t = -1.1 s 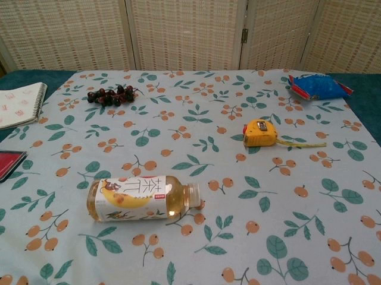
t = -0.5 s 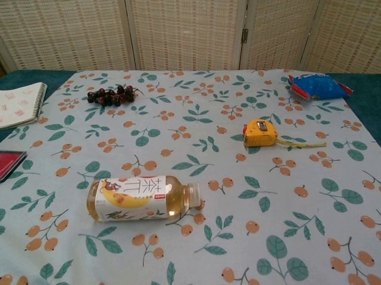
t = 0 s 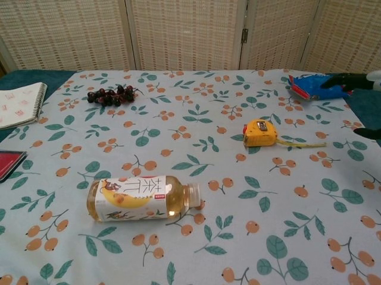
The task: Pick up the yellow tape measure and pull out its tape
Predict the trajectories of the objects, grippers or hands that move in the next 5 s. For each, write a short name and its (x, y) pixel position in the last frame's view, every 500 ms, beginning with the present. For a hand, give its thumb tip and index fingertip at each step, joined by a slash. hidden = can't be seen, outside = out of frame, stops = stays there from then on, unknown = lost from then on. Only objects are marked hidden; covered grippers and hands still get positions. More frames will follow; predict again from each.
yellow tape measure: (261, 134) (261, 134) (261, 134) (253, 129) (222, 108) (182, 85) (154, 83) (151, 90) (145, 96) (148, 99) (153, 97)
left robot hand: outside outside outside outside outside (83, 72)/(83, 3) (129, 61)/(125, 0) (138, 80)/(162, 3) (140, 89)/(164, 17) (135, 85)/(157, 20) (128, 69)/(149, 51)
right robot hand: (355, 131)/(321, 86) (294, 137)/(268, 103) (274, 142)/(250, 113) (258, 140)/(239, 115) (224, 120)/(215, 93) (181, 97)/(181, 65) (152, 95)/(154, 61) (148, 103)/(148, 68) (143, 112)/(142, 76) (147, 115)/(145, 78) (152, 112)/(150, 76)

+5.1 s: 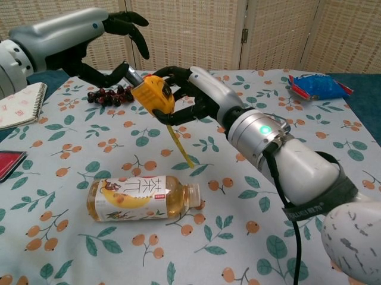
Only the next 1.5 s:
yellow tape measure: (154, 96) (160, 93) (189, 93) (255, 101)
left robot hand: (127, 65)/(147, 58) (127, 62)/(134, 68) (100, 53)/(108, 56) (47, 34)/(57, 35)
right robot hand: (154, 112)/(151, 76) (161, 107)/(158, 73) (193, 110)/(186, 75) (261, 118)/(250, 84)

